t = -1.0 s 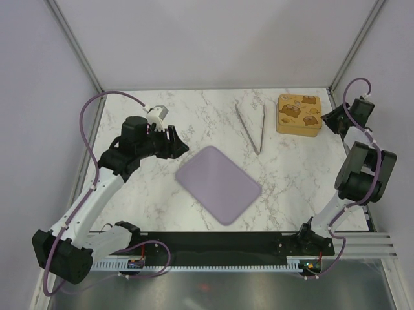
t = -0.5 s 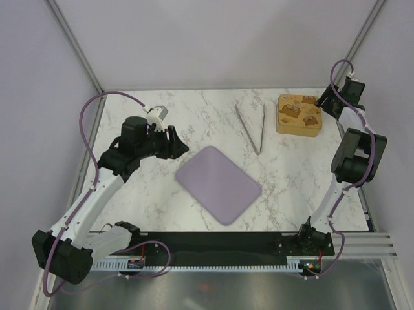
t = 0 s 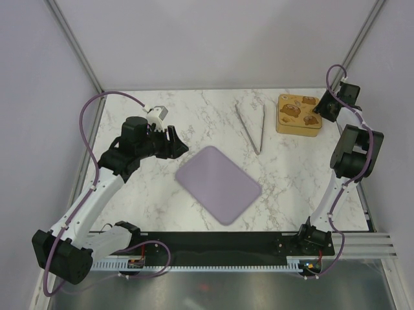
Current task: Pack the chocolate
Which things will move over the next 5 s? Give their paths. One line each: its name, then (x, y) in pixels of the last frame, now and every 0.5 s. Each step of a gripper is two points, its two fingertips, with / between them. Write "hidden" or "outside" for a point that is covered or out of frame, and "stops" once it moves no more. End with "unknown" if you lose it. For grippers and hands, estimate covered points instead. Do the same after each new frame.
robot's right gripper: (315, 112)/(324, 116) (320, 116)/(331, 120) (299, 97)/(309, 99) (283, 103)/(296, 103) (280, 117)/(290, 117) (280, 119)/(292, 118) (312, 95)/(312, 95) (312, 105)/(312, 105) (323, 113)/(323, 113) (319, 107)/(319, 107) (308, 101)/(316, 105)

